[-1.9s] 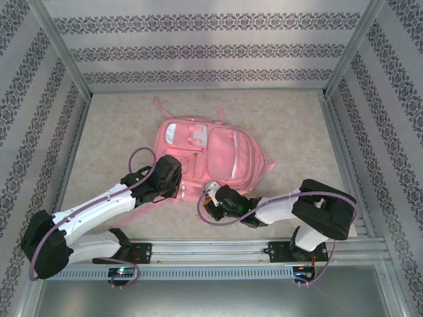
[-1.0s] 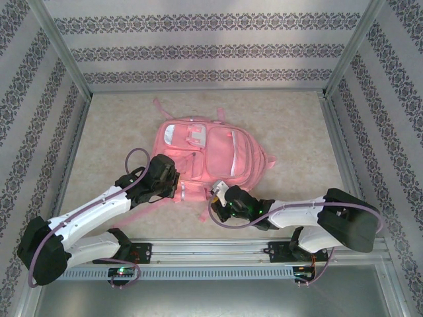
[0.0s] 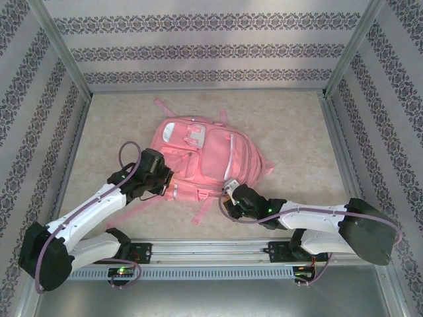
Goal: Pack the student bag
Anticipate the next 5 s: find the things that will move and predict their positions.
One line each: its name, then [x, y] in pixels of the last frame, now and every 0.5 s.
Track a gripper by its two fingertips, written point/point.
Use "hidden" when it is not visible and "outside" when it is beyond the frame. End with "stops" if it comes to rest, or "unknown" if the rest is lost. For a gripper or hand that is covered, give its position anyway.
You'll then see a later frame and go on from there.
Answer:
pink backpack: [206, 158] [203, 156] [198, 152] [197, 151] [195, 151] [193, 150] [190, 149] [187, 146] stops
robot's left gripper: [171, 177]/[171, 176] [161, 182]/[168, 171] [172, 190]/[178, 179] [177, 177]/[181, 170] [176, 172]/[178, 169] [172, 168]/[173, 167] [163, 169]/[164, 167] [154, 158]/[163, 152] [156, 187]/[164, 177] [168, 181]/[174, 174] [171, 179]/[172, 178]
robot's right gripper: [226, 201]/[227, 201] [215, 202]/[216, 202] [203, 200]/[204, 199] [202, 199]/[202, 198] [202, 198]/[202, 198] [209, 200]/[210, 200] [220, 200]/[220, 199] [200, 201]/[201, 201] [189, 201]/[190, 201] stops

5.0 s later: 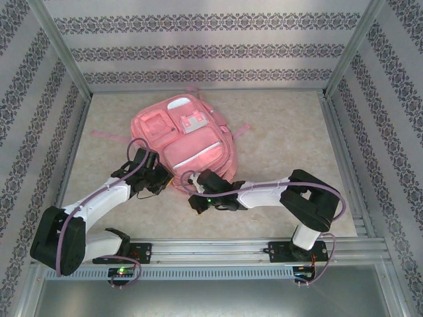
pink backpack: [185, 143] [185, 144] [185, 144] [182, 142] [178, 140] [178, 140] [178, 140] [178, 140] [177, 139] [175, 138] [174, 138]
robot's left gripper: [171, 179]/[172, 178] [172, 179]/[172, 178] [170, 179]/[171, 178] [150, 168]/[157, 162] [153, 189]/[159, 181] [158, 184]/[163, 178] [162, 180]/[162, 180] [161, 180]/[162, 180] [156, 174]/[157, 173] [139, 172]/[147, 164] [157, 187]/[164, 178]
robot's right gripper: [191, 202]/[191, 202] [199, 201]/[200, 200] [209, 200]/[209, 200] [184, 197]/[185, 197] [179, 197]/[180, 197] [179, 197]/[179, 197] [182, 198]/[182, 198] [196, 194]/[197, 194] [196, 190]/[197, 190] [176, 192]/[177, 191] [176, 192]/[177, 191]

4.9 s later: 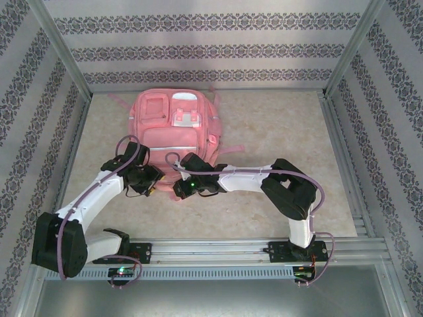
pink backpack: [174, 138] [174, 138] [174, 139] [174, 140] [176, 145] [177, 147] stops
robot's left gripper: [155, 188]/[162, 179] [160, 184]/[165, 177] [166, 181]/[166, 181] [167, 181]/[168, 180] [171, 186]/[171, 186] [164, 193]/[164, 193] [162, 193]/[162, 193] stops
robot's right gripper: [176, 191]/[177, 191] [176, 192]/[177, 192] [182, 192]/[183, 192] [188, 190]/[189, 190] [195, 193]/[196, 193] [197, 203]/[199, 202] [198, 206]/[203, 202] [195, 205]/[201, 204] [189, 199]/[193, 199] [189, 197]/[189, 197] [190, 196]/[191, 196]

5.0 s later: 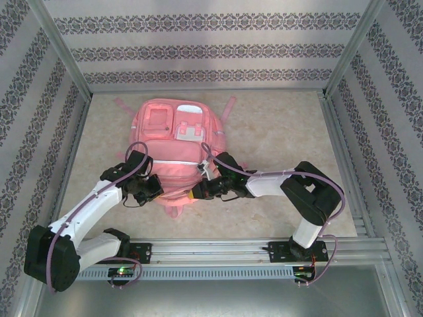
robot's left gripper: [161, 194]/[161, 194] [160, 195]/[160, 194] [158, 195]/[159, 195] [159, 196]/[159, 195] [159, 196]/[159, 195] [159, 196]/[159, 195] [159, 196]/[159, 196] [159, 196]/[159, 195] [156, 194]/[157, 194] [143, 181]/[145, 179] [153, 191]/[159, 182]
robot's right gripper: [190, 196]/[191, 196] [193, 195]/[193, 195] [197, 194]/[197, 194] [191, 197]/[195, 198] [189, 198]/[190, 198] [196, 197]/[196, 197] [197, 196]/[198, 196] [198, 196]/[198, 196] [201, 195]/[202, 195] [185, 195]/[185, 194] [181, 193]/[182, 193]

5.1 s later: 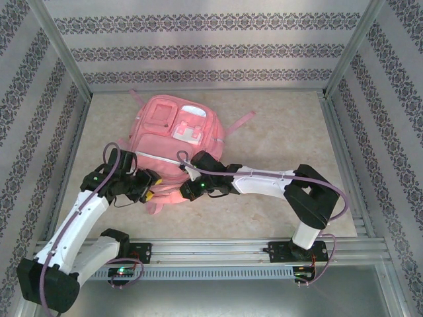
robot's left gripper: [154, 192]/[160, 182] [162, 195]/[167, 183] [163, 192]/[164, 188] [163, 191]/[163, 190] [163, 191]/[163, 191] [160, 193]/[160, 193] [159, 194]/[159, 194] [153, 191]/[153, 191] [144, 191]/[150, 181] [156, 196]/[163, 184] [160, 197]/[165, 187]
robot's right gripper: [181, 193]/[182, 193] [180, 193]/[181, 193] [180, 194]/[181, 194] [183, 196]/[184, 196] [187, 196]/[188, 196] [191, 196]/[192, 195] [197, 193]/[198, 193] [199, 193]/[200, 193] [187, 194]/[188, 194] stops

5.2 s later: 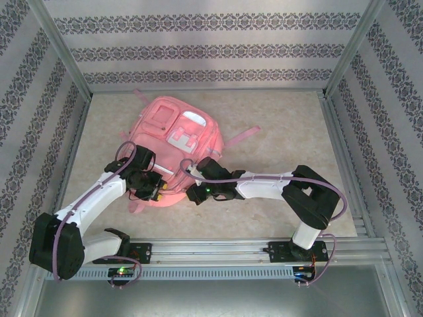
pink backpack: [172, 150] [172, 150] [175, 150] [185, 152] [192, 155] [197, 155] [202, 157] [207, 159] stops
robot's left gripper: [161, 195]/[165, 189] [163, 194]/[163, 193] [163, 196]/[167, 189] [162, 166]/[173, 154] [140, 164]/[151, 153] [147, 143]/[155, 133] [158, 148]/[168, 138] [110, 151]/[134, 141] [117, 163]/[141, 161] [122, 157]/[144, 156] [119, 154]/[142, 152]
robot's right gripper: [188, 195]/[188, 195] [194, 196]/[194, 196] [202, 188]/[203, 188] [233, 171]/[233, 171] [238, 171]/[243, 172] [244, 170]/[255, 171] [244, 170]/[267, 171] [254, 139]/[279, 136] [257, 143]/[281, 137] [281, 157]/[303, 160] [279, 143]/[302, 146]

